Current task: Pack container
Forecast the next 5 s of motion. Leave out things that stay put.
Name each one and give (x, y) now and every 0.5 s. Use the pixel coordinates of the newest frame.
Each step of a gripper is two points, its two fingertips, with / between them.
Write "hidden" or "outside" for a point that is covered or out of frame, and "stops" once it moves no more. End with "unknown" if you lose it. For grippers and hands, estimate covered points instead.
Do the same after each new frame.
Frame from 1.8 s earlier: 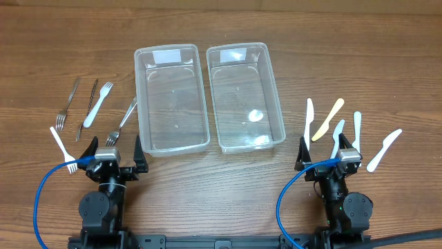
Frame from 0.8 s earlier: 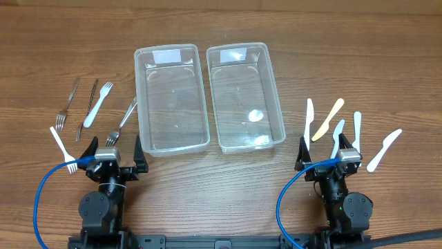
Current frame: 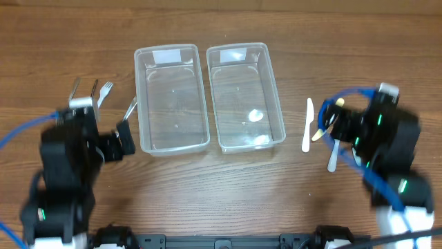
yellow plastic knife: (327, 120) (327, 120) (327, 120) (327, 120) (327, 120) (328, 120) (328, 108) (289, 94) (243, 120) (235, 122) (235, 122)
robot's left gripper: (83, 130)/(125, 123) (88, 119)/(129, 113) stops
robot's right gripper: (325, 104)/(361, 113) (342, 74)/(369, 95) (328, 96)/(354, 114) (325, 94)/(350, 110) (330, 104)/(347, 113) (336, 107)/(341, 110) (337, 102)/(341, 104) (277, 48)/(283, 48) (239, 101)/(250, 100) (326, 54)/(358, 63) (303, 117)/(330, 126)

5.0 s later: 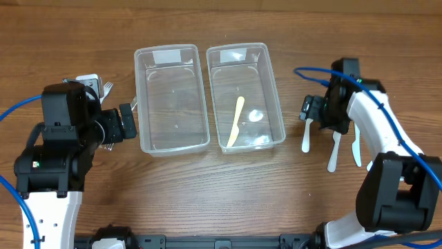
white plastic knife: (308, 124) (308, 124) (312, 126) (318, 128) (276, 77) (236, 86) (224, 109) stops
robot's right gripper: (303, 117)/(330, 126) (301, 136)/(326, 144) (309, 140)/(320, 144) (312, 141)/(317, 143) (301, 73)/(306, 74) (225, 119)/(236, 116) (301, 63)/(326, 71) (325, 138)/(351, 155) (316, 149)/(341, 167) (317, 153)/(339, 167) (323, 159)/(333, 164)

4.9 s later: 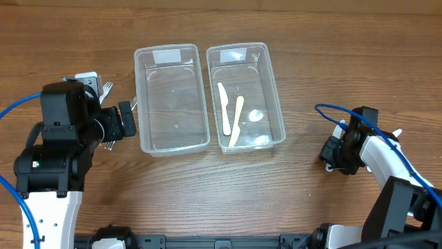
light blue plastic knife: (335, 145) (336, 145) (287, 59) (259, 83) (247, 106) stops
mint green plastic knife: hidden hidden hidden hidden (357, 139) (357, 139) (357, 139) (357, 139) (356, 138) (328, 94) (272, 107)
robot's right gripper: (322, 158)/(334, 165) (325, 160)/(330, 163) (292, 77)/(297, 77) (246, 119)/(255, 117) (306, 52)/(337, 59) (363, 97)/(393, 111) (344, 115)/(371, 125) (352, 119)/(367, 124) (357, 121)/(362, 123) (341, 87)/(346, 88) (235, 82)/(240, 81)

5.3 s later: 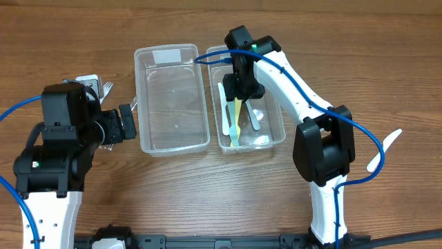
bluish white plastic knife: (384, 149) (384, 149) (384, 149) (384, 149) (384, 149) (389, 151) (361, 73) (262, 80) (238, 88) (242, 94) (244, 98)
robot's left gripper: (87, 119)/(129, 113) (87, 120)/(129, 113) (88, 121)/(129, 115) (88, 122)/(129, 115) (88, 122)/(129, 115) (88, 122)/(129, 115) (88, 122)/(129, 115) (88, 122)/(129, 115) (88, 122)/(129, 115) (73, 138)/(120, 134) (62, 111)/(105, 109)
robot's right gripper: (229, 99)/(246, 97) (393, 55)/(421, 88) (387, 133)/(403, 163) (367, 148)/(383, 176) (370, 158)/(378, 170) (373, 161)/(375, 165) (359, 102)/(363, 104) (239, 92)/(244, 91) (227, 86)/(252, 82) (387, 59)/(420, 87) (376, 77)/(405, 104)

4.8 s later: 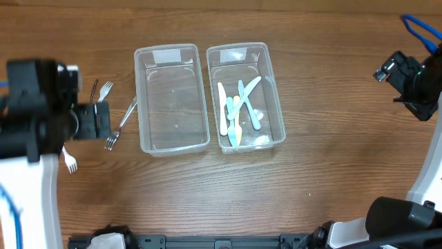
silver metal fork: (122, 124) (122, 124) (122, 124) (122, 124) (122, 124) (122, 124) hidden hidden hidden hidden (184, 98)
robot's left gripper: (56, 122)/(104, 118) (89, 114)/(123, 117) (102, 128)/(131, 131) (104, 136)/(132, 139) (105, 138)/(132, 141) (111, 140)/(126, 141) (115, 140)/(121, 141) (108, 126)/(114, 126) (146, 89)/(153, 88) (170, 107)/(187, 108) (128, 65)/(165, 71)

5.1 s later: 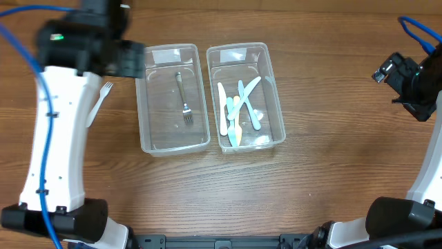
light blue plastic fork: (98, 104) (98, 104) (98, 104) (99, 104) (99, 107) (102, 107) (106, 110) (125, 108) (170, 95) (175, 116) (173, 116)
robot's left gripper: (94, 61)/(135, 64) (68, 74)/(103, 73) (93, 88)/(121, 89) (105, 88)/(132, 91) (104, 94)/(122, 97) (103, 92)/(116, 94) (109, 91)/(114, 91) (106, 91)/(112, 91) (168, 68)/(174, 68) (165, 86)/(186, 86) (38, 91)/(76, 81)

